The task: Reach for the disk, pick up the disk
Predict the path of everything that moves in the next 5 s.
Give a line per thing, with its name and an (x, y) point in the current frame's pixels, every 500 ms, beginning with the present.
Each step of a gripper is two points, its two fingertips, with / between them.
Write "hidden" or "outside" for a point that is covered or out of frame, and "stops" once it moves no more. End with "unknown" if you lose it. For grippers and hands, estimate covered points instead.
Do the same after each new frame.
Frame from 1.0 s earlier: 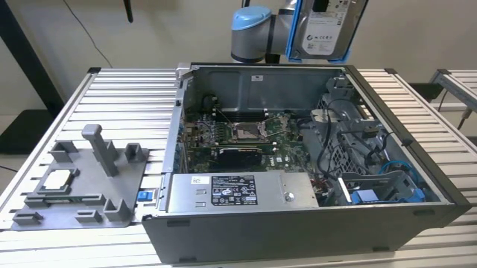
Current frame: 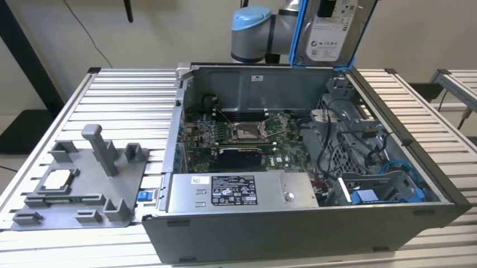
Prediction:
hard disk in blue caddy: (332, 27) (337, 30) (342, 33) (348, 35) (356, 37) (366, 39) (375, 44) (384, 49) (393, 54) (402, 61) (410, 71)
black two-finger gripper: (324, 16)/(322, 13) (328, 20)/(325, 16) (332, 24)/(330, 19) (338, 26)/(335, 22) (346, 30)/(343, 25) (356, 33)/(352, 28) (365, 39)/(361, 34) (374, 46)/(369, 40) (383, 53)/(377, 47) (391, 61)/(386, 54) (401, 73)/(396, 66)

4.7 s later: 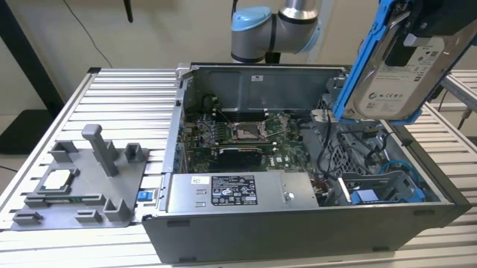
hard disk in blue caddy: (405, 64) (413, 75) (417, 85) (417, 95) (417, 102) (417, 109) (417, 116) (417, 124) (417, 130) (417, 134) (417, 136)
black two-finger gripper: (395, 65)/(390, 58) (406, 78)/(400, 71) (410, 89)/(404, 82) (410, 99)/(404, 91) (412, 106)/(406, 98) (413, 114)/(407, 106) (415, 121)/(409, 113) (416, 128)/(410, 120) (416, 135)/(410, 127) (417, 139)/(411, 131) (417, 141)/(411, 132)

